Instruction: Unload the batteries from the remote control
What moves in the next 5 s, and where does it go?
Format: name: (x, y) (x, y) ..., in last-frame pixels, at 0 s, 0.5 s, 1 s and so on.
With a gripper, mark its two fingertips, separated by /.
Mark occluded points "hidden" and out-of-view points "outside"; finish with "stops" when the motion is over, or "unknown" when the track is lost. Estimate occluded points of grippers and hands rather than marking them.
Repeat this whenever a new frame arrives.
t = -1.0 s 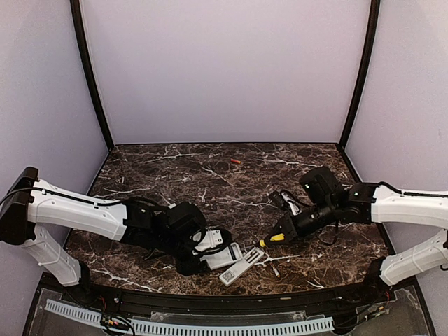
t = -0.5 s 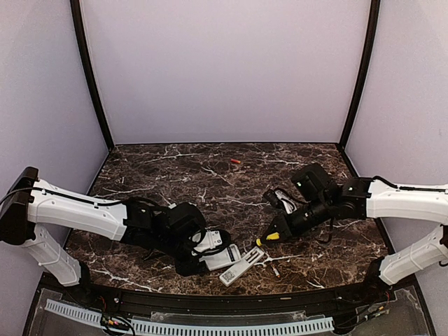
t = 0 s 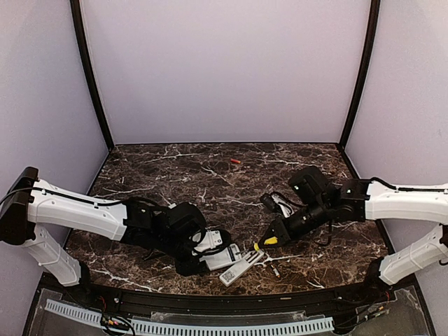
wide white remote control: (220, 258) (219, 258) (216, 260) (217, 256) (214, 249) (209, 244) (207, 240) stops
yellow-handled screwdriver: (259, 245) (254, 247) (251, 249) (255, 241) (261, 228) (267, 224) (272, 224) (274, 222) (260, 216) (246, 211) (238, 213)
robot's left gripper: (204, 255)/(208, 272) (204, 255)/(208, 272) (200, 256)/(204, 274) (201, 254)/(206, 271) (195, 254)/(204, 267) (195, 241)/(206, 251) (193, 240)/(205, 249) (189, 231)/(209, 243) (152, 171)/(173, 169) (98, 162)/(120, 156) (91, 162)/(114, 157)
robot's right gripper: (260, 246)/(262, 246) (255, 247)/(258, 247) (251, 250)/(253, 250) (254, 245)/(256, 246) (262, 226)/(264, 227) (267, 223)/(269, 223) (274, 223)/(276, 224) (279, 223)/(281, 224) (274, 214)/(276, 215) (249, 212)/(252, 212) (238, 209)/(241, 210)

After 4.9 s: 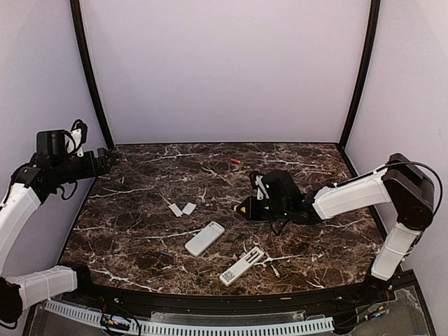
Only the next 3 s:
yellow-handled screwdriver: (237, 209) (239, 226) (234, 232) stops
robot's left gripper: (92, 163)/(115, 157) (90, 162)/(113, 157) (88, 163)/(111, 156) (100, 171)/(120, 159) (96, 173)/(118, 166) (85, 177)/(108, 171) (89, 184)/(112, 178)
robot's right gripper: (238, 209)/(241, 209) (236, 211)/(244, 212) (234, 210)/(258, 211) (276, 170)/(300, 173) (318, 164)/(341, 168) (344, 163)/(369, 167) (345, 166)/(370, 170)

